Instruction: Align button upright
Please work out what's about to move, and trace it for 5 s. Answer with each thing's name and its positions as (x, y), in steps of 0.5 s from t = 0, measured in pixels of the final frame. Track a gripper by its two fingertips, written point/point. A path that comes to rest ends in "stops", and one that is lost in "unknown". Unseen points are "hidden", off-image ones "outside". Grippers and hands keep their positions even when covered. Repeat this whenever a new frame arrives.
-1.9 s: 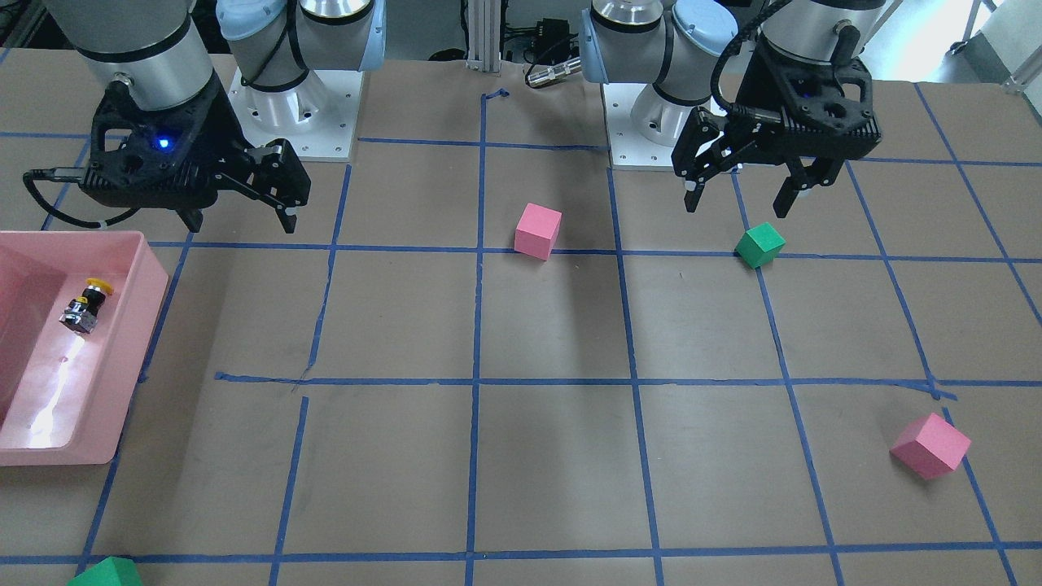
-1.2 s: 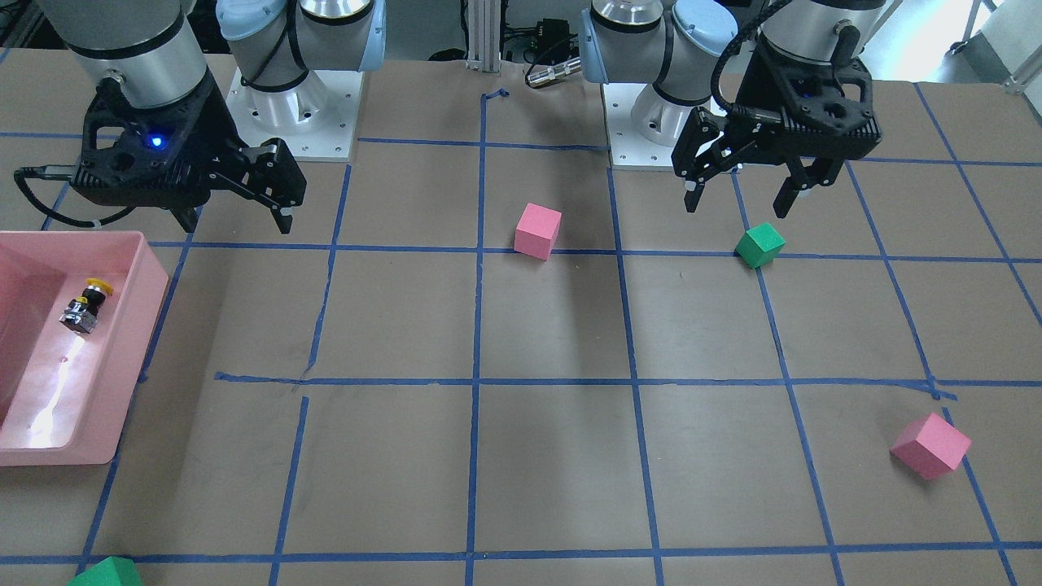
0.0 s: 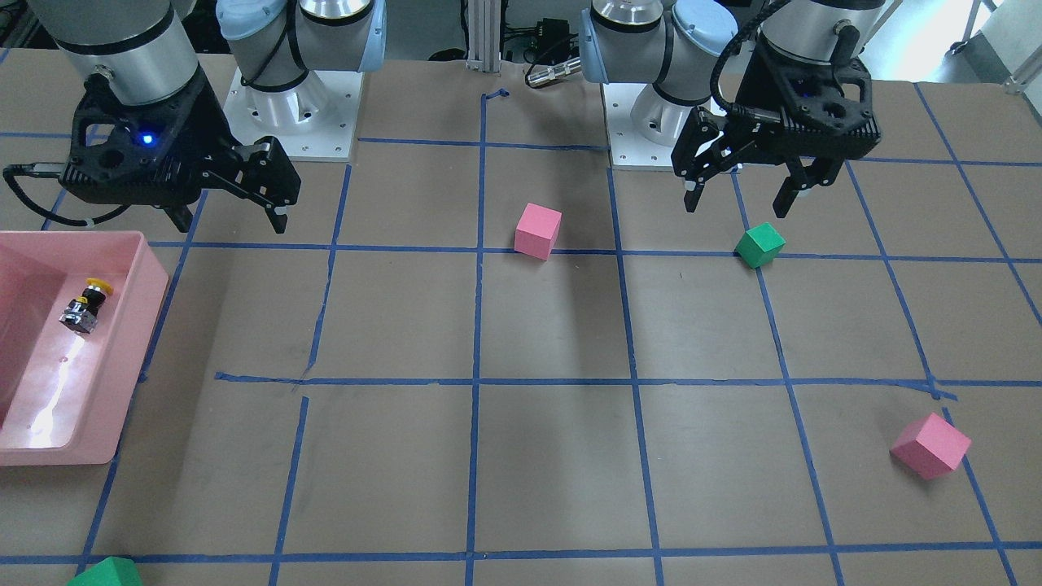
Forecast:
yellow-capped push button: (86, 306) (86, 306) (86, 306) (86, 306) (86, 306) (86, 306) (86, 306) (86, 306) (82, 306) (69, 306) (57, 306)
robot's right gripper: (278, 227)/(190, 226) (272, 233)/(186, 231) (156, 252)/(68, 248) (38, 303)/outside (51, 332)/outside (70, 336)/(5, 328) (82, 333)/(18, 324) (96, 322)/(37, 313) (97, 319)/(40, 311) (81, 321)/(51, 316) (48, 324)/(27, 320)

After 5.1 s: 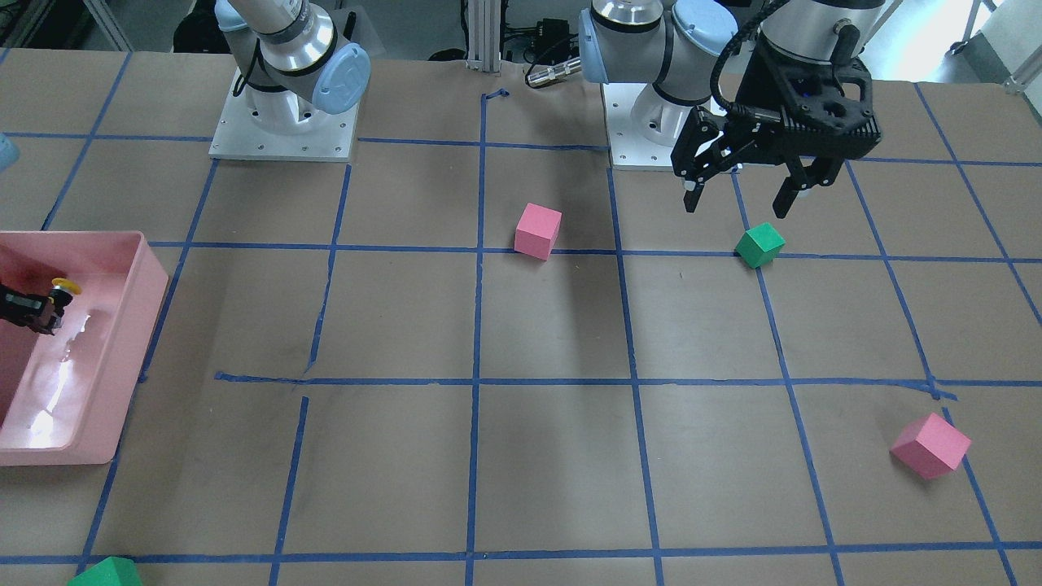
yellow-capped push button: (55, 306) (55, 308) (54, 309) (54, 311) (172, 352) (292, 394) (391, 426) (431, 430) (471, 434) (491, 435) (493, 432)
robot's right gripper: (45, 323)/(24, 320) (11, 314)/outside outside (34, 333)/(7, 329) (148, 373)/(121, 370) (282, 426)/(256, 423) (387, 457)/(363, 454) (451, 468)/(428, 466) (481, 466)/(459, 466) (496, 457)/(475, 457) (503, 450)/(471, 450)

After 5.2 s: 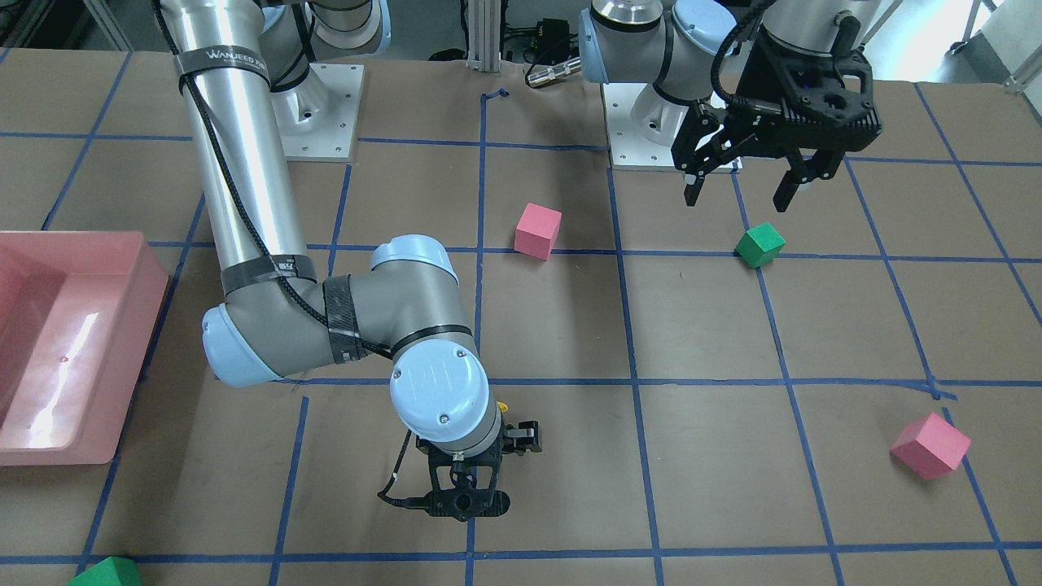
robot's left gripper: (773, 209)/(692, 204) (762, 218)/(682, 213) (709, 249)/(634, 246) (619, 307)/(548, 307) (561, 357)/(494, 360) (537, 383)/(474, 387) (531, 391)/(469, 393) (524, 400)/(464, 403) (520, 411)/(465, 415) (516, 415)/(467, 418) (504, 421)/(476, 422)
robot's right gripper: (512, 448)/(461, 448) (465, 428)/(394, 425) (342, 404)/(264, 397) (289, 391)/(210, 381) (261, 403)/(178, 391) (229, 417)/(141, 400) (219, 416)/(128, 399) (217, 399)/(125, 383) (214, 380)/(118, 366) (261, 346)/(167, 346) (274, 331)/(183, 333)

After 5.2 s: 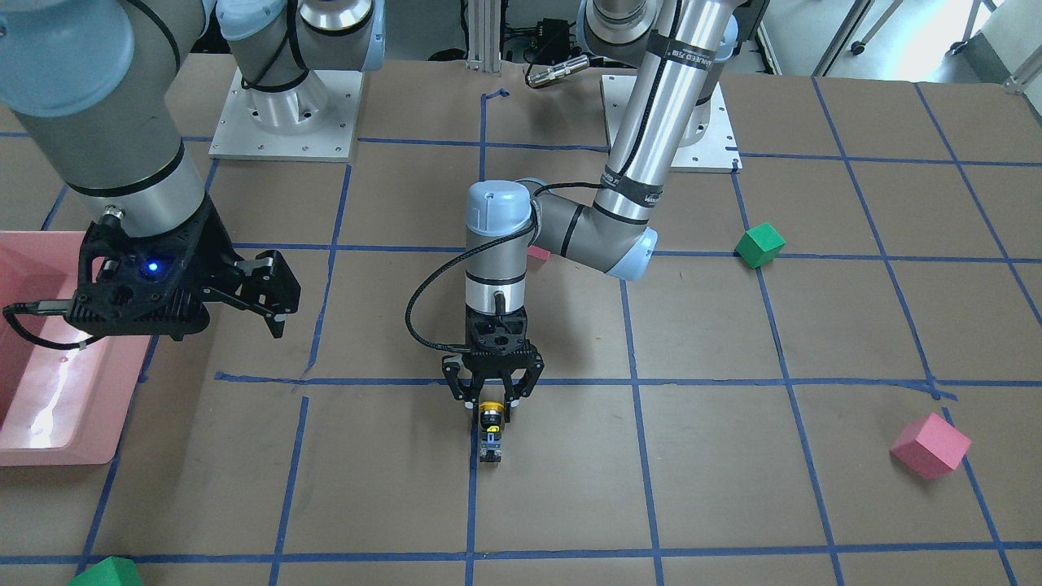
yellow-capped push button: (492, 431) (492, 419) (495, 407) (527, 386) (581, 374) (636, 362) (665, 363) (671, 376) (677, 383) stops
robot's left gripper: (503, 421)/(476, 422) (503, 416)/(474, 417) (508, 388)/(480, 389) (546, 358)/(517, 359) (612, 344)/(584, 346) (657, 335)/(630, 338) (684, 343)/(658, 348) (684, 358)/(663, 368) (673, 361)/(659, 379) (681, 373)/(673, 395) (673, 371)/(668, 396)

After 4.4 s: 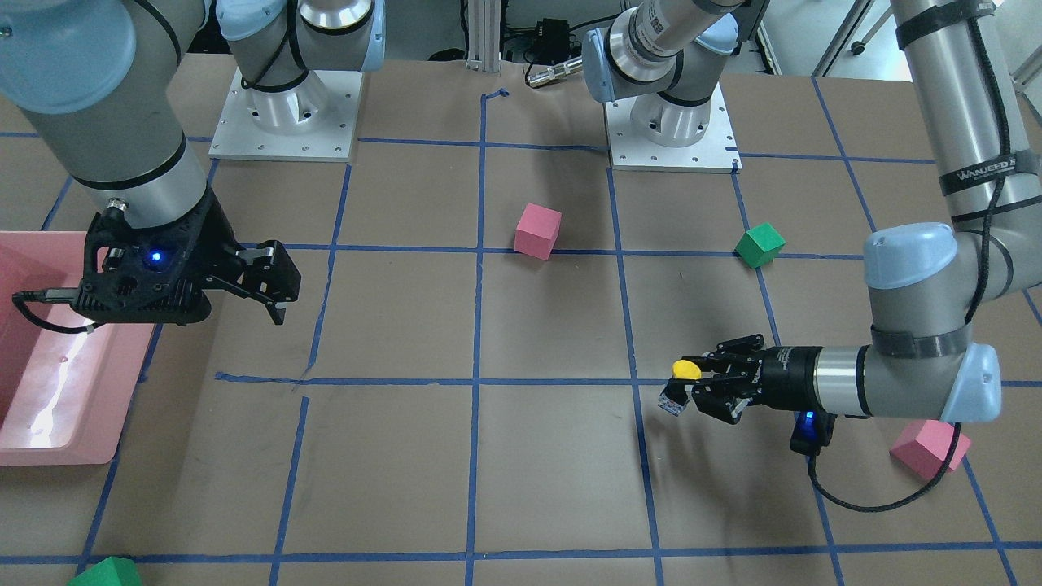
yellow-capped push button: (681, 386) (678, 385) (676, 384) (679, 382) (682, 379) (684, 379) (682, 391) (679, 410) (672, 418) (664, 419) (652, 421)
robot's left gripper: (683, 369)/(674, 389) (674, 375)/(669, 400) (670, 363)/(665, 387) (675, 364)/(669, 388) (680, 360)/(675, 384) (679, 355)/(676, 382) (678, 387)/(678, 415) (671, 399)/(672, 427) (665, 398)/(667, 427) (664, 399)/(666, 428) (641, 402)/(644, 432)
robot's right gripper: (275, 317)/(187, 318) (276, 317)/(188, 318) (279, 315)/(191, 316) (274, 307)/(184, 308) (260, 282)/(169, 280) (251, 269)/(159, 266) (259, 267)/(170, 261) (269, 269)/(182, 263) stops

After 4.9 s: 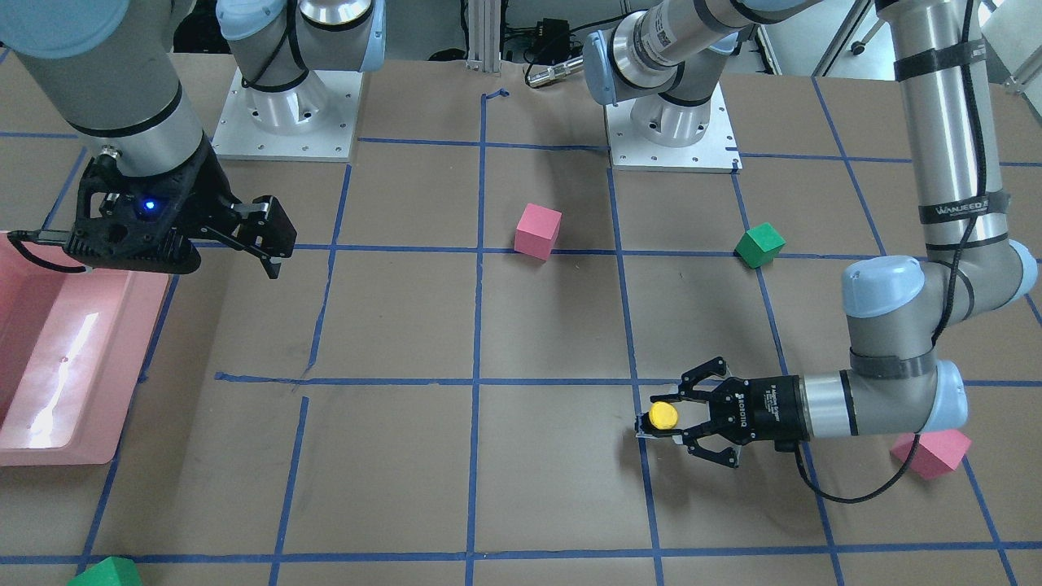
yellow-capped push button: (658, 420) (622, 425) (586, 431) (559, 434) (554, 432) stops
robot's left gripper: (649, 402)/(651, 431) (600, 410)/(601, 440) (564, 416)/(565, 447) (543, 416)/(544, 447) (542, 414)/(542, 444) (542, 413)/(543, 445) (547, 399)/(549, 457) (562, 378)/(563, 444) (596, 338)/(588, 401) (684, 277)/(647, 320) (762, 226)/(692, 241)

